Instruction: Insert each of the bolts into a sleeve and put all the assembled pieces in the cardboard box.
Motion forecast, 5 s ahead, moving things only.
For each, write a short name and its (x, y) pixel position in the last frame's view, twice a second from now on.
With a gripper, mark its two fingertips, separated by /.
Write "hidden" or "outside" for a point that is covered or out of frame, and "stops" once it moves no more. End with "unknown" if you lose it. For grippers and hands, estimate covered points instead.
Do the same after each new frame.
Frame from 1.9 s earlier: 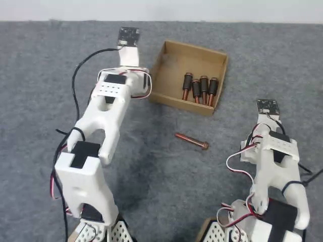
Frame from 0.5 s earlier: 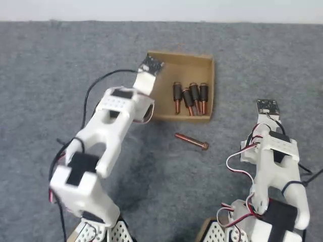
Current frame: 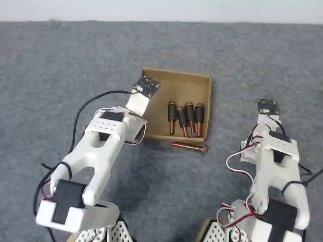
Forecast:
copper bolt: (190, 147) (190, 147) (190, 147) (190, 147) hidden hidden hidden hidden hidden hidden (142, 161)
assembled bolt and sleeve: (183, 121) (183, 121) (182, 121) (182, 122) (182, 122) (182, 122) (182, 118) (182, 114) stops
assembled bolt and sleeve: (191, 117) (190, 117) (190, 117) (190, 117) (190, 117) (190, 117) (189, 114) (189, 110) stops
assembled bolt and sleeve: (200, 119) (200, 119) (199, 119) (199, 119) (199, 119) (199, 119) (198, 115) (198, 110) stops
left gripper: (135, 125)/(140, 128) (146, 132)/(151, 138) (156, 139)/(162, 148) (168, 145)/(173, 157) (183, 143)/(185, 156) (190, 141)/(191, 154) (193, 140)/(194, 150) (194, 138)/(195, 145) (188, 139)/(190, 145) (182, 140)/(185, 146) (151, 150)/(156, 155)

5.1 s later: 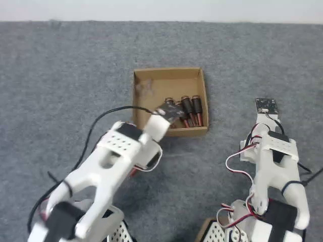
copper bolt: (142, 161) (116, 146) (114, 147) (113, 142) (110, 143) (102, 139) stops
black sleeve: hidden hidden hidden hidden hidden hidden hidden hidden (200, 76) (172, 111) (170, 120)
left gripper: (144, 153)/(149, 157) (113, 139)/(120, 139) (110, 139)/(117, 139) (108, 132)/(117, 132) (105, 135)/(113, 135) (99, 133)/(105, 132) stops
right gripper: (249, 143)/(258, 143) (249, 143)/(258, 143) (249, 143)/(258, 143) (249, 143)/(258, 143) (249, 143)/(258, 143) (239, 130)/(249, 130) (229, 97)/(239, 96) (217, 72)/(227, 71) (194, 79)/(206, 78) (165, 114)/(177, 111) (164, 123)/(176, 119)

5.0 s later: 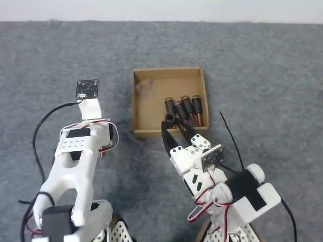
copper bolt: (101, 139) (101, 139) hidden hidden (92, 82) (112, 89) (131, 96) (145, 103) (152, 108) (154, 112) (155, 118)
black sleeve: (170, 120) (157, 129) stops
left gripper: (98, 133)/(104, 132) (98, 133)/(104, 132) (94, 119)/(101, 118) (89, 99)/(96, 99) (88, 79)/(95, 78) (107, 86)/(116, 86) (126, 93)/(136, 94) (140, 100)/(150, 102) (147, 106)/(157, 108) (149, 109)/(160, 111) (150, 115)/(160, 118)
right gripper: (164, 123)/(176, 119) (152, 132)/(163, 127) (150, 134)/(161, 129) stops

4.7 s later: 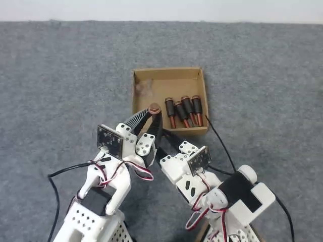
copper bolt: (154, 113) (155, 121) (154, 124) (158, 124) (165, 123) (169, 123) (171, 123) (180, 107) (168, 90) (163, 91) (163, 96)
black sleeve: (156, 131) (156, 131) (156, 130) (159, 129) (165, 127) (169, 126) (171, 125) (178, 105) (166, 87) (162, 86) (161, 90)
left gripper: (150, 110)/(160, 112) (150, 119)/(160, 121) (149, 122)/(164, 125) (144, 119)/(166, 122) (139, 113)/(164, 117) (82, 107)/(93, 106) (75, 135)/(81, 135) (77, 140)/(83, 140) (74, 152)/(81, 151) (81, 152)/(88, 151) (92, 148)/(98, 149)
right gripper: (151, 135)/(162, 130) (151, 135)/(162, 130) (151, 134)/(162, 129) (154, 132)/(166, 128) (159, 130)/(171, 126) (164, 127)/(175, 124) (165, 126)/(176, 123) (172, 107)/(183, 103) (160, 89)/(171, 86) (157, 91)/(168, 88) (157, 96)/(167, 92)

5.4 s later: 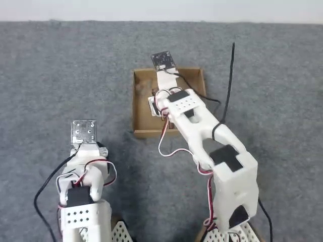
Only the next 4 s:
left gripper: (92, 145)/(98, 145) (92, 146)/(99, 146) (94, 147)/(100, 147) (97, 148)/(104, 148) stops
right gripper: (153, 103)/(163, 99) (158, 99)/(170, 96) (167, 97)/(180, 94) (187, 114)/(201, 111) (213, 133)/(226, 131) (217, 143)/(226, 142) (218, 155)/(225, 154) (222, 167)/(228, 166) (222, 167)/(229, 167)

